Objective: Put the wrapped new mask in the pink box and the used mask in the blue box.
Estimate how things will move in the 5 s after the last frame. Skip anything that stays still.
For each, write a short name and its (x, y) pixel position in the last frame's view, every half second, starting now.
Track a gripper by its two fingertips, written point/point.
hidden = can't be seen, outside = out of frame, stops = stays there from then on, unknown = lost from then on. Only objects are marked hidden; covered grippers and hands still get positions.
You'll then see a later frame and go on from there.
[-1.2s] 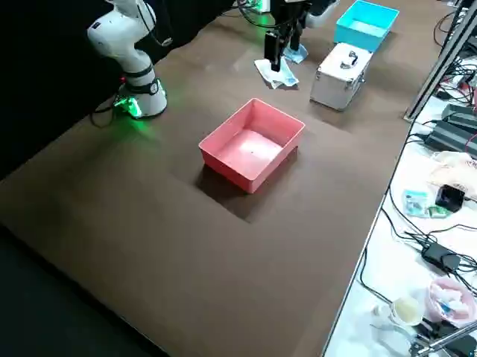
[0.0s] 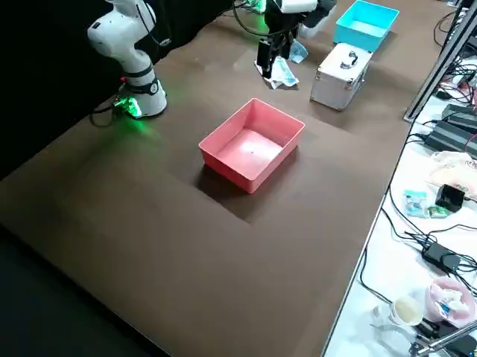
plastic-wrapped new mask: (277, 73) (277, 73) (277, 73) (277, 73) (277, 73) (277, 73) (276, 73) (275, 70) (273, 68) (268, 65) (262, 82)
blue used mask: (295, 52) hidden hidden hidden hidden hidden (343, 19) (360, 17) (371, 17) (368, 25) (367, 28)
left gripper: (267, 77)/(285, 59) (274, 82)/(296, 65) (282, 87)/(308, 72) (280, 88)/(305, 74) (278, 89)/(302, 76) (276, 89)/(298, 77) (274, 88)/(293, 78) (274, 84)/(285, 79) (272, 82)/(277, 80) (266, 81)/(270, 80) (259, 96)/(263, 95)
right gripper: (288, 50)/(302, 41) (291, 53)/(303, 45) (294, 57)/(305, 48) (297, 53)/(305, 48) (301, 50)/(305, 48) (320, 31)/(323, 31) (338, 15)/(341, 15) (355, 12)/(358, 12) (367, 13)/(372, 11) (364, 21)/(378, 13) outside

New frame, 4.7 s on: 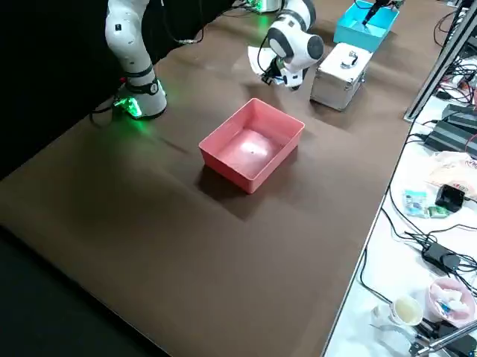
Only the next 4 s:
plastic-wrapped new mask: (267, 65) (260, 91) (254, 117) (252, 133) (253, 141) (253, 149) stops
left gripper: (265, 80)/(268, 80) (257, 104)/(261, 103) (248, 127)/(253, 126) (247, 137)/(256, 135) (249, 137)/(268, 134) (252, 138)/(279, 133) (257, 117)/(283, 106) (263, 93)/(286, 78) (269, 70)/(290, 49)

